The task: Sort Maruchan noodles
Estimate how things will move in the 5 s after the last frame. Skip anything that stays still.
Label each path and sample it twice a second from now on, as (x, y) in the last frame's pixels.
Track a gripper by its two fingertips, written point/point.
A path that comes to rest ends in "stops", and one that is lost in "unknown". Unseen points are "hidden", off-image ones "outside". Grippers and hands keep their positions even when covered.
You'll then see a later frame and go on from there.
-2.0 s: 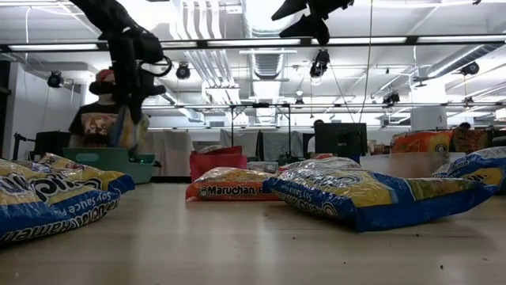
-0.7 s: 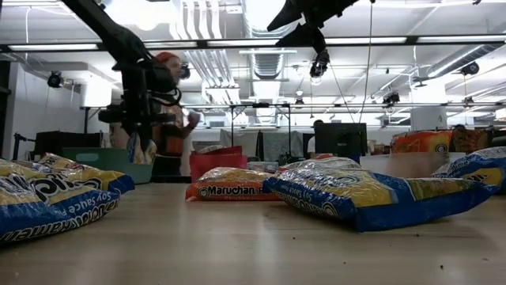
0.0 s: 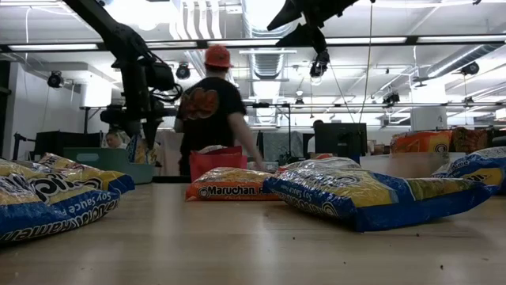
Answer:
orange Maruchan ramen packet: (236, 185) (236, 185) (236, 185) (236, 185) (236, 185) (236, 185) (227, 183) (219, 182) (216, 180) (215, 177) (228, 159)
robot's left gripper: (141, 148)/(150, 147) (153, 114)/(162, 111) (200, 76)/(205, 71) (218, 69)/(219, 64) (228, 107)/(231, 100) (221, 184)/(227, 178) (202, 184)/(208, 181) (199, 171)/(204, 169) (196, 181)/(200, 180) (200, 184)/(205, 182) (203, 183)/(208, 181)
robot's right gripper: (269, 31)/(276, 45) (269, 26)/(277, 44) (265, 16)/(272, 35) (274, 46)/(287, 65) (304, 58)/(316, 76) (307, 53)/(317, 72) (298, 65)/(310, 82) (275, 127)/(290, 139) (260, 162)/(274, 175) (226, 146)/(237, 164) (225, 157)/(232, 169)

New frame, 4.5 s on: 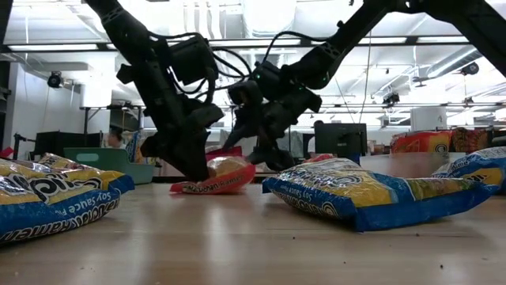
orange Maruchan ramen packet: (215, 177) (228, 159) (241, 142) (283, 114) (338, 92) (371, 117) (405, 133) (418, 138) (419, 144) stops
robot's left gripper: (200, 184)/(205, 182) (203, 183)/(208, 181) (206, 157)/(210, 154) (203, 72)/(206, 67) (196, 53)/(198, 48) (196, 55)/(199, 49) (199, 50)/(202, 44) (199, 50)/(202, 44) (199, 50)/(202, 44) (200, 47)/(203, 41) (202, 38)/(205, 32)
robot's right gripper: (226, 146)/(237, 164) (225, 157)/(232, 169) (236, 138)/(236, 138) (278, 85)/(278, 85) (335, 83)/(335, 83) (375, 111)/(375, 111) (400, 125)/(400, 125) (416, 137)/(416, 137) (412, 146)/(416, 145) (406, 143)/(411, 141) (392, 121)/(398, 120)

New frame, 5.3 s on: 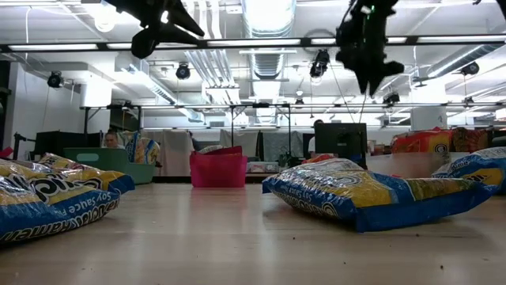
blue and yellow ramen packet: (372, 195) (372, 195) (372, 195) (372, 195) (372, 195) (372, 195) (372, 195) (372, 195) (373, 193) (370, 186) (348, 171)
robot's left gripper: (200, 42)/(203, 36) (199, 44)/(202, 38) (222, 49)/(225, 41) (259, 57)/(263, 47) (299, 93)/(318, 68) (319, 157)/(343, 139) (306, 157)/(328, 140) (292, 156)/(307, 143) (315, 191)/(335, 181) (320, 192)/(324, 190) (319, 151)/(319, 151)
robot's right gripper: (363, 93)/(369, 95) (340, 49)/(345, 53) outside/(330, 2) outside outside outside outside outside outside stops

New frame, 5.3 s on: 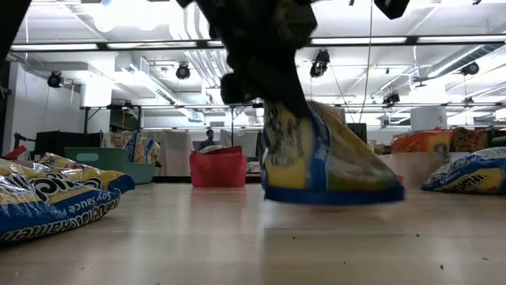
blue and yellow ramen packet: (324, 157) (304, 74) (224, 55) (156, 85) (120, 101) (113, 116) (113, 122) (117, 126) (112, 128) (113, 136) (116, 145)
robot's left gripper: (301, 113)/(301, 113) (281, 45)/(281, 45) (213, 34)/(213, 34) (153, 66)/(153, 66) (120, 83)/(120, 83) (115, 101)/(115, 101) (114, 104)/(114, 104) (118, 114)/(118, 114) (109, 112)/(109, 112) (120, 131)/(120, 131) (116, 129)/(117, 129)
robot's right gripper: outside outside outside outside (289, 5)/(291, 10) (278, 22)/(280, 26) (285, 23)/(288, 26) (285, 24)/(287, 27) (287, 27)/(289, 30) stops

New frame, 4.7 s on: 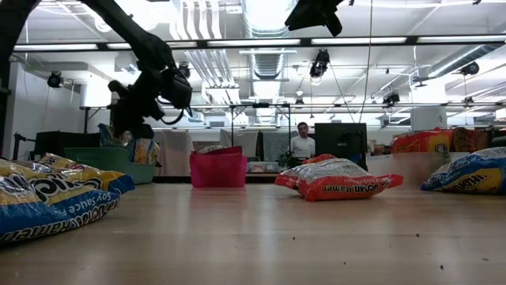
blue and yellow ramen packet: (116, 142) (116, 147) (116, 151) stops
orange and white Maruchan ramen packet: (338, 180) (338, 180) (338, 180) (338, 180) (338, 180) (338, 180) (338, 180) (338, 180) (338, 182) (286, 180) (274, 179)
robot's left gripper: (116, 132)/(116, 132) (128, 141)/(129, 141) (121, 141)/(124, 143) (155, 110)/(159, 112) (224, 71)/(225, 66) (207, 90)/(209, 85) (207, 89)/(209, 85) (217, 86)/(219, 82) (220, 85)/(222, 81) (233, 83)/(235, 79) (247, 99)/(249, 94)
robot's right gripper: (286, 27)/(288, 30) (288, 29)/(290, 32) (288, 30)/(290, 33) (289, 30)/(291, 34) (325, 78)/(328, 81) (362, 99)/(366, 100) (346, 77)/(355, 86) (344, 112)/(352, 121) (344, 157)/(345, 163) (283, 158)/(287, 163) (300, 128)/(303, 133)

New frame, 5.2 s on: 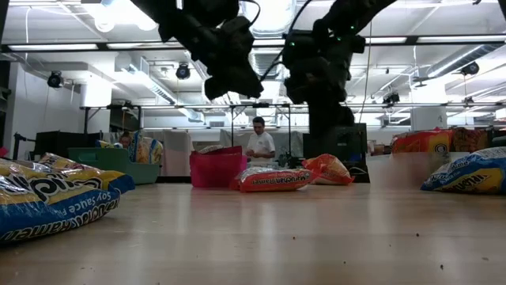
orange and white Maruchan ramen packet: (274, 179) (274, 179) (274, 179) (274, 178) (271, 177) (276, 162) (287, 139) (303, 120) (340, 124) (376, 128) (388, 130)
robot's left gripper: (256, 100)/(258, 96) (222, 152)/(224, 149) (238, 152)/(241, 149) (239, 184)/(243, 182) (239, 187)/(243, 185) (240, 187)/(244, 184) (235, 161)/(239, 158) (241, 103)/(244, 100) (249, 65)/(252, 62) (245, 61)/(248, 59) (243, 65)/(246, 64)
robot's right gripper: (313, 132)/(316, 136) (316, 141)/(321, 146) (294, 155)/(307, 167) (287, 169)/(307, 186) (271, 164)/(287, 183) (257, 155)/(264, 169) (270, 147)/(270, 147) (298, 94)/(299, 94) (345, 84)/(345, 85) (380, 118)/(380, 118) (381, 131)/(381, 131)

